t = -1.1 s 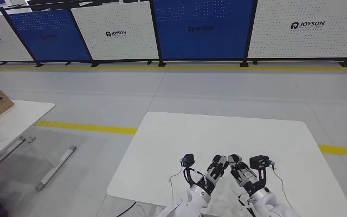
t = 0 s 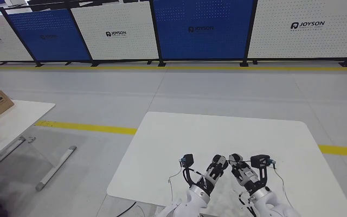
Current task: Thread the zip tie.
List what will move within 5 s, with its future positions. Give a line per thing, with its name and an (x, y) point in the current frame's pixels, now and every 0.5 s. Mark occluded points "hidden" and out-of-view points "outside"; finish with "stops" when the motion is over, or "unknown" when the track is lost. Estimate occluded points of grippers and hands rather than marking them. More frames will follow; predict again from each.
black zip tie: (242, 161) (240, 157) (239, 156) (239, 156) (239, 156) (238, 156) (237, 156) (238, 155) (240, 155) (241, 155) (234, 155)

